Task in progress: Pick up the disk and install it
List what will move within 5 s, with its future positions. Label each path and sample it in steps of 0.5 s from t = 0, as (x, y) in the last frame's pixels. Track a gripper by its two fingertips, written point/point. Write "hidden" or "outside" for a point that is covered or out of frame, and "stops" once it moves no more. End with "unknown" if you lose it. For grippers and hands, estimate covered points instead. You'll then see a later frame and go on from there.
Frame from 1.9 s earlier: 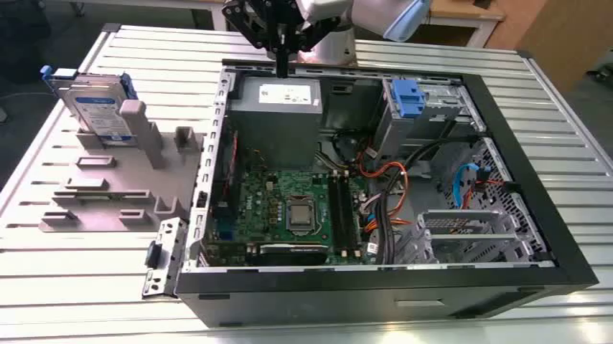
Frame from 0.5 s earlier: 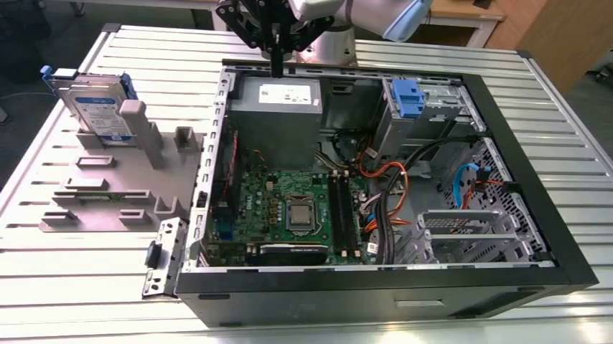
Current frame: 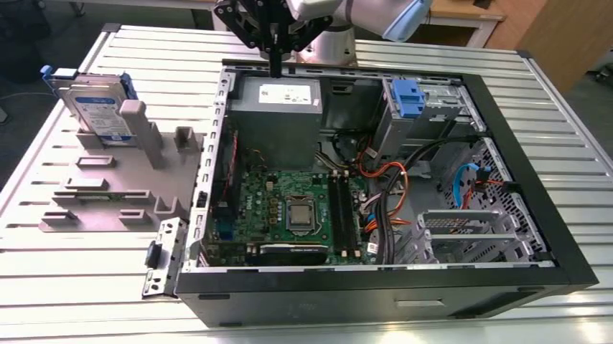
gripper: (277, 74)/(277, 74) (276, 74)/(276, 74) (274, 74)/(273, 74) (271, 74)/(270, 74) (269, 74)/(268, 74) (268, 74)/(267, 74) (266, 74)/(266, 74) (265, 74)/(265, 74) stops

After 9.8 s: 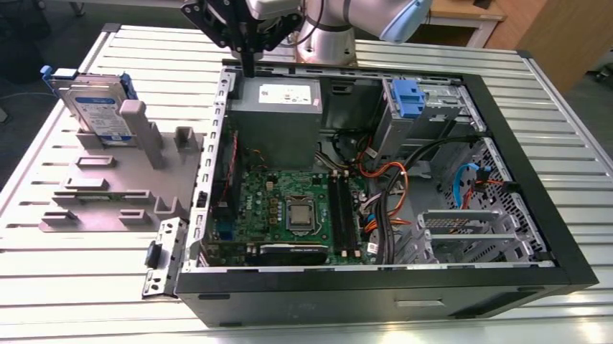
gripper: (252, 73)/(251, 73) (250, 73)/(250, 73) (249, 73)/(249, 73) (248, 73)/(248, 73) (247, 73)/(247, 73) (246, 73)/(246, 73) (245, 73)/(244, 73) (243, 73)/(243, 73) stops

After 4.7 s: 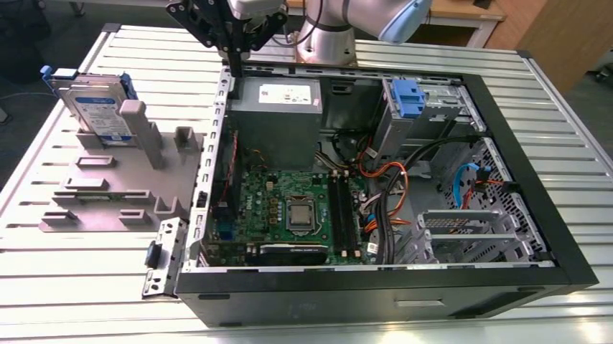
gripper: (240, 73)/(239, 73) (238, 73)/(237, 73) (236, 73)/(235, 73) (236, 73)/(235, 73) (233, 73)/(232, 73) (230, 73)/(230, 73) (229, 73)/(229, 73) (229, 73)/(228, 72) (229, 73)/(228, 72) (223, 72)/(223, 72) (222, 72)/(221, 72)

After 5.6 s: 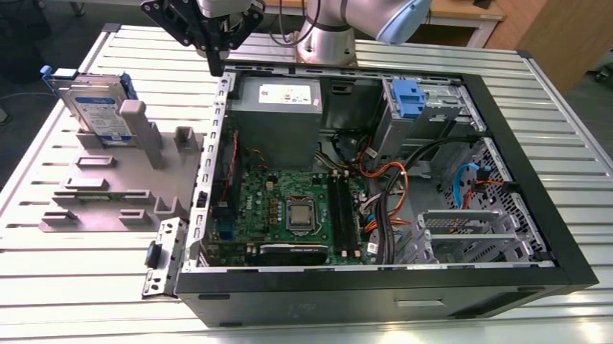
gripper: (220, 72)/(220, 72) (220, 72)/(219, 72) (218, 72)/(218, 72) (217, 72)/(217, 72) (216, 72)/(215, 72) (214, 72)/(214, 72) (214, 72)/(213, 72) (213, 72)/(212, 72) (211, 72)/(210, 72) stops

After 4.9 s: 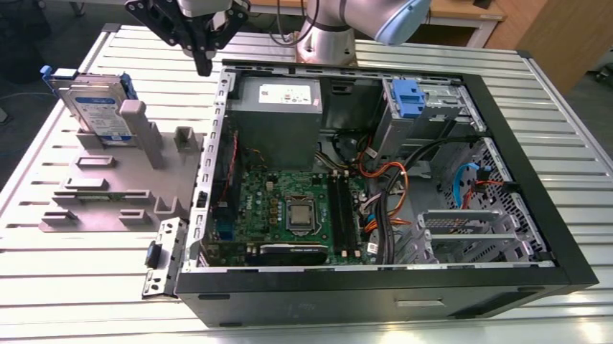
gripper: (207, 72)/(207, 72) (205, 72)/(205, 72) (203, 71)/(203, 71) (201, 71)/(201, 71) (199, 71)/(199, 71) (195, 71)/(195, 71) (189, 70)/(188, 70) (185, 70)/(185, 70) stops

